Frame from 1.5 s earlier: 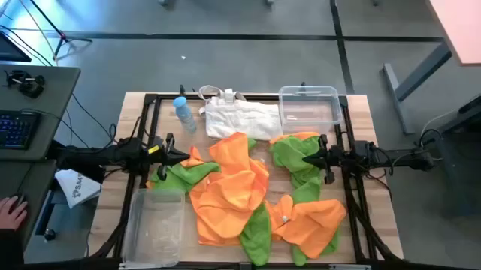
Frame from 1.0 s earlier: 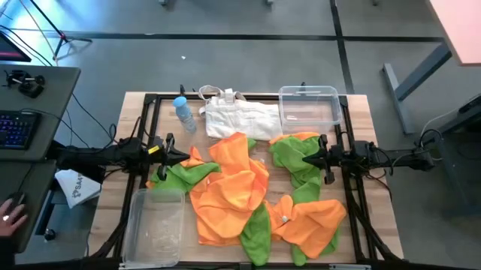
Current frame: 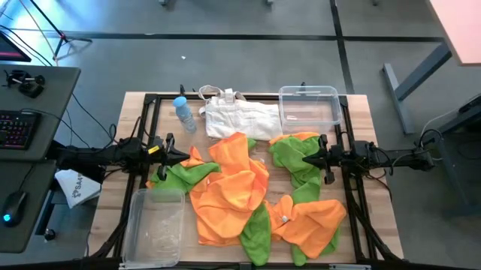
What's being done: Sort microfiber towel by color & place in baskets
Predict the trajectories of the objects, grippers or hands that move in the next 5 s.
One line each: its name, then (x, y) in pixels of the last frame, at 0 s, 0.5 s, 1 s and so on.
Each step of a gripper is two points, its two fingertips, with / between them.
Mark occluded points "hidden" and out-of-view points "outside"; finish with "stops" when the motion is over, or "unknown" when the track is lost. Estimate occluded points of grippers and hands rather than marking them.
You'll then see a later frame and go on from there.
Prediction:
orange microfiber towel: (228, 201) (228, 201) (228, 201) (228, 201) (228, 201) (228, 201) (228, 201) (228, 201) (228, 201) (228, 201) (237, 191)
robot's right gripper: (303, 160)/(303, 159) (303, 160)/(303, 159) (303, 159)/(303, 159) (307, 149)/(307, 149) (290, 143)/(290, 143) (266, 145)/(266, 145) (255, 162)/(256, 158) (236, 183)/(236, 173) (235, 186)/(234, 177) (234, 183)/(234, 182) (244, 161)/(244, 161)

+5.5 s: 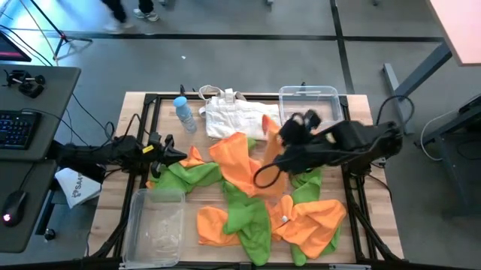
orange microfiber towel: (271, 159) (285, 141) (299, 123) (333, 90) (332, 81) (319, 94) (306, 108) (303, 112) (302, 115) stops
robot's right gripper: (280, 131)/(280, 131) (303, 127)/(303, 127) (327, 91)/(327, 91) (352, 60)/(352, 60) (358, 47)/(358, 47) (338, 58)/(338, 58) (315, 88)/(315, 88) (306, 106)/(306, 106) (306, 113)/(306, 113) (303, 109)/(307, 109) (315, 94)/(322, 93)

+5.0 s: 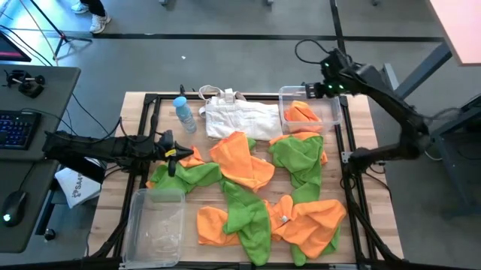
green microfiber towel: (184, 178) (184, 178) (184, 178) (184, 178) (184, 178) (184, 178) (185, 176) (192, 161) (198, 147) (195, 142) (173, 160)
robot's left gripper: (194, 153)/(194, 153) (195, 148)/(195, 148) (203, 150)/(203, 150) (213, 154)/(213, 154) (215, 162)/(217, 166) (210, 165)/(211, 168) (214, 159)/(214, 159) (209, 135)/(209, 135) (197, 121)/(197, 121) (184, 126)/(184, 126) (170, 139)/(170, 139)
robot's right gripper: (315, 94)/(322, 93) (320, 106)/(327, 105) (311, 118)/(317, 116) (310, 120)/(317, 117) (311, 119)/(317, 116) (311, 119)/(318, 116) (312, 118)/(318, 115) (303, 139)/(309, 136) (302, 158)/(307, 155) stops

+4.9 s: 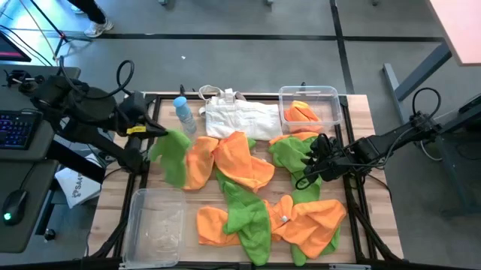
green microfiber towel: (171, 154) (179, 184) (170, 201) (164, 215) (165, 219) stops
robot's left gripper: (169, 134)/(169, 134) (155, 170)/(155, 170) (143, 193)/(143, 193) (140, 204)/(140, 204) (151, 205)/(151, 205) (160, 218)/(160, 220) (152, 220)/(154, 226) (163, 196)/(165, 201) (180, 164)/(182, 170) (186, 149)/(188, 154) (187, 149)/(189, 154)
robot's right gripper: (302, 160)/(307, 154) (301, 160)/(306, 154) (301, 156)/(306, 151) (301, 155)/(306, 150) (301, 154)/(305, 149) (301, 154)/(306, 149) (301, 154)/(306, 149) (300, 157)/(305, 152) (289, 160)/(293, 155) (263, 161)/(267, 155) (252, 170)/(256, 164)

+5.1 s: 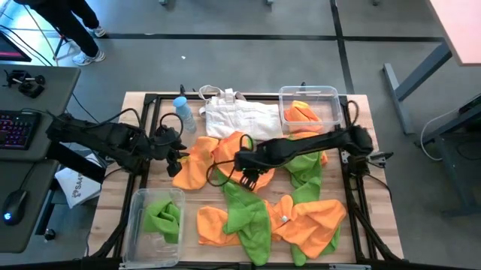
orange microfiber towel: (241, 161) (241, 161) (241, 162) (247, 153) (279, 138) (299, 118) (300, 110) stops
robot's left gripper: (187, 149)/(189, 154) (187, 149)/(189, 154) (187, 153)/(188, 158) (187, 153)/(188, 159) (194, 152)/(195, 158) (213, 149)/(215, 155) (221, 140)/(223, 145) stops
robot's right gripper: (249, 174)/(252, 167) (244, 183)/(248, 177) (247, 185)/(247, 184) (252, 165)/(252, 165) (290, 130)/(290, 130) (321, 103)/(321, 103) (315, 96)/(315, 96) (308, 102)/(308, 102) (306, 111)/(306, 111) (305, 108)/(311, 106) (317, 103)/(321, 101)

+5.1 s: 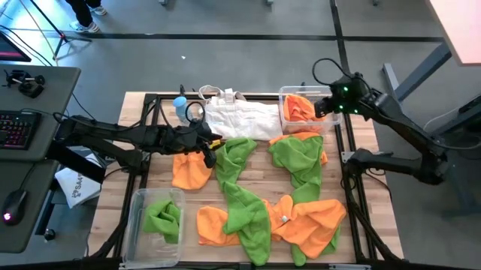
green microfiber towel: (233, 160) (233, 160) (233, 160) (233, 160) (233, 160) (229, 153) (215, 146) (195, 155) (175, 173) (159, 200) (143, 242)
robot's left gripper: (223, 137)/(225, 142) (236, 142)/(239, 147) (234, 139)/(238, 143) (229, 138)/(232, 142) (229, 144)/(230, 145) (226, 138)/(226, 138) (199, 133)/(199, 133) (186, 146)/(186, 146) (162, 169)/(162, 169) (140, 209)/(140, 209) (127, 247)/(127, 247)
robot's right gripper: (318, 103)/(321, 102) (321, 109)/(322, 109) (320, 111)/(321, 111) (321, 111)/(321, 111) (321, 111)/(322, 111) (321, 111)/(322, 111) (319, 113)/(320, 113) (299, 130)/(299, 130) (282, 151)/(282, 151) (272, 160)/(272, 160) (270, 159)/(270, 159)

